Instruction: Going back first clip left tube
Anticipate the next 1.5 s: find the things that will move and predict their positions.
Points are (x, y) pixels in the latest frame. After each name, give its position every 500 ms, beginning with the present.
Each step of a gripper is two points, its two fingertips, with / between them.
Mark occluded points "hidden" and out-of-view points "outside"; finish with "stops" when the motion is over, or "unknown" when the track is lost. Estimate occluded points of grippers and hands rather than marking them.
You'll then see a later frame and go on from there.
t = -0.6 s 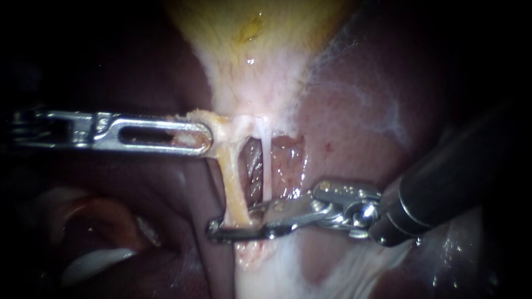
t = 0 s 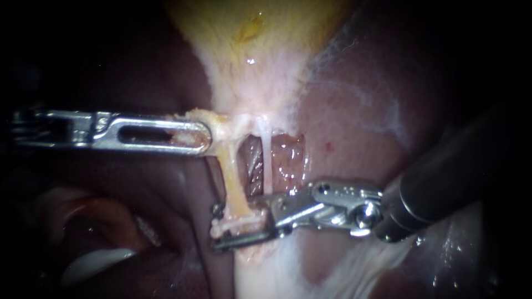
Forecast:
right gripper: (216, 208)/(214, 246) (245, 187)/(245, 234) (293, 157)/(296, 208) (316, 145)/(318, 198)

